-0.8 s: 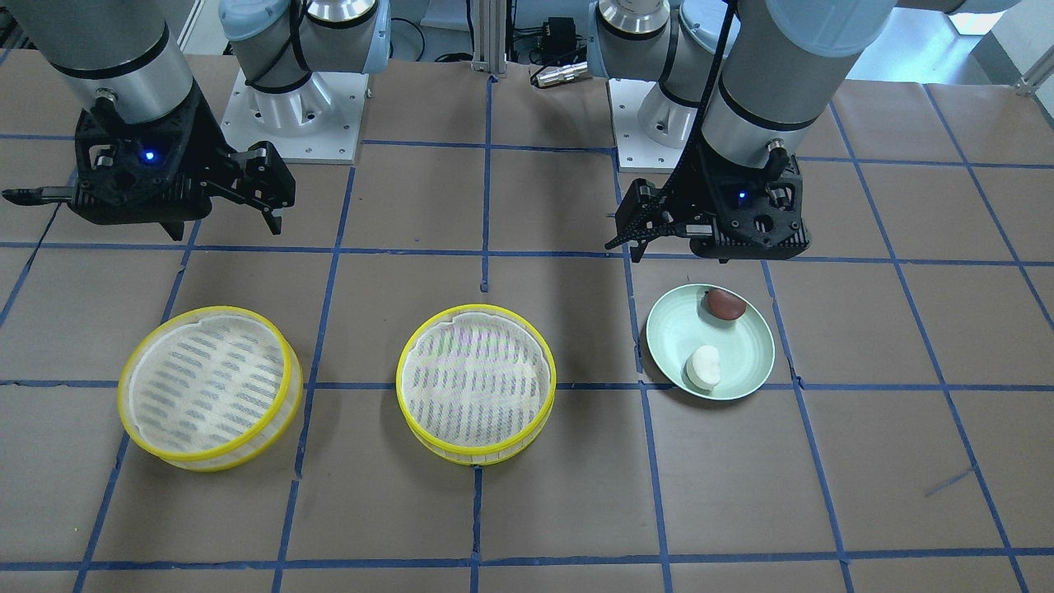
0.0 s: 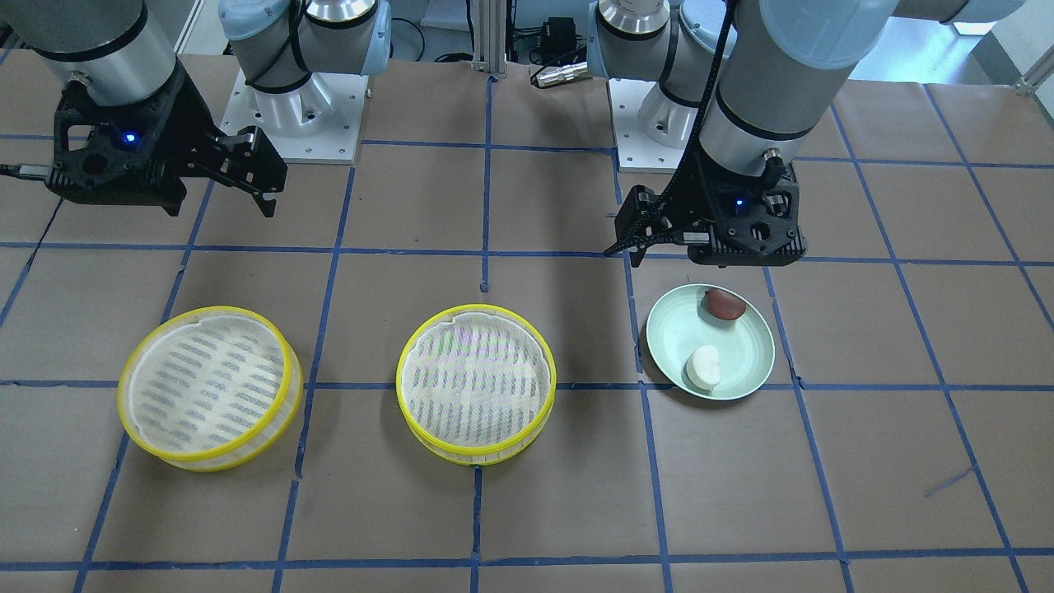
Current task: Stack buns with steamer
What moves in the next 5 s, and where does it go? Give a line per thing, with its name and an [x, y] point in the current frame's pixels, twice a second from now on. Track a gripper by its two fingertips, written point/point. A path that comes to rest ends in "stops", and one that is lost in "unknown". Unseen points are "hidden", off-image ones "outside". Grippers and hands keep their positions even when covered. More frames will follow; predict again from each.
yellow-rimmed steamer tray: [211, 387] [211, 387] [211, 387] [211, 387] [207, 387] [194, 389] [182, 390] [187, 390] [241, 388] [311, 383] [393, 376]
white bun: [705, 366] hidden hidden hidden hidden hidden hidden hidden [504, 366] hidden hidden
robot's left gripper: [712, 262]/[635, 262] [713, 271]/[639, 270] [731, 351]/[668, 344] [732, 373]/[681, 363] [712, 365]/[695, 361] [684, 372]/[679, 372] [558, 370]/[553, 371] [503, 361]/[492, 362] [611, 376]/[553, 372] [733, 363]/[674, 352] [746, 329]/[692, 322]
robot's right gripper: [268, 211]/[183, 210] [251, 233]/[169, 233] [151, 338]/[73, 340] [132, 368]/[62, 370] [159, 362]/[97, 366] [146, 370]/[121, 372] [118, 378]/[112, 378] [90, 379]/[83, 379] [136, 364]/[129, 363] [269, 359]/[263, 358] [378, 345]/[373, 344]

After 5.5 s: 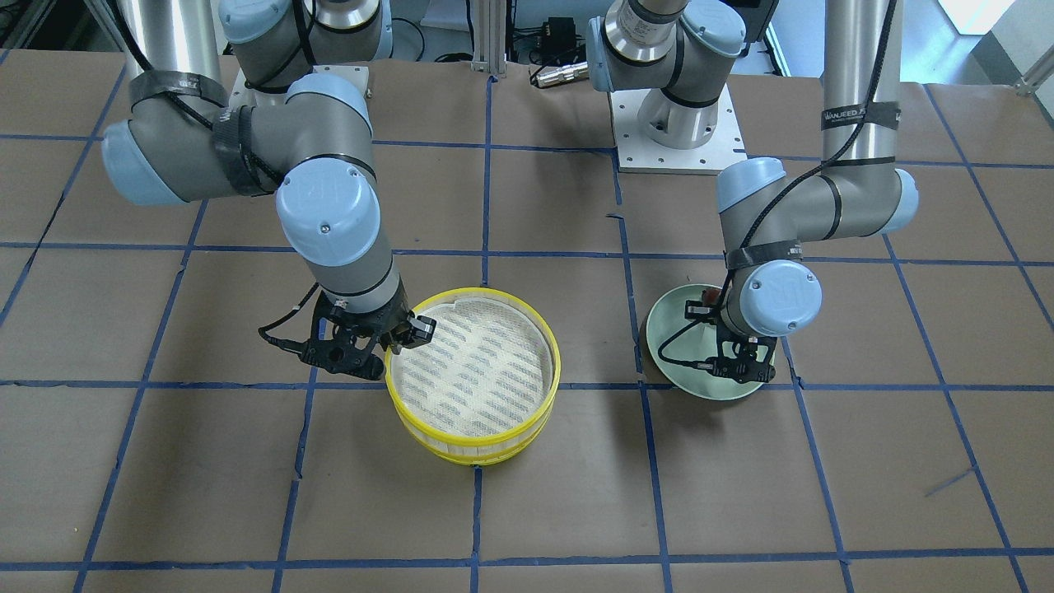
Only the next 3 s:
brown bun: [721, 303] [702, 323] [657, 336] [570, 337] [547, 351] [524, 366] [502, 379]
robot's left gripper: [732, 317]/[712, 316] [728, 333]/[723, 333] [664, 356]/[659, 356] [526, 348]/[519, 351] [529, 330]/[484, 344] [661, 263]/[586, 272] [724, 246]/[646, 246]
robot's right gripper: [399, 345]/[393, 343] [400, 345]/[392, 344] [356, 345]/[303, 336] [221, 267]/[140, 262] [262, 219]/[175, 218] [281, 226]/[195, 227] [287, 226]/[202, 228]

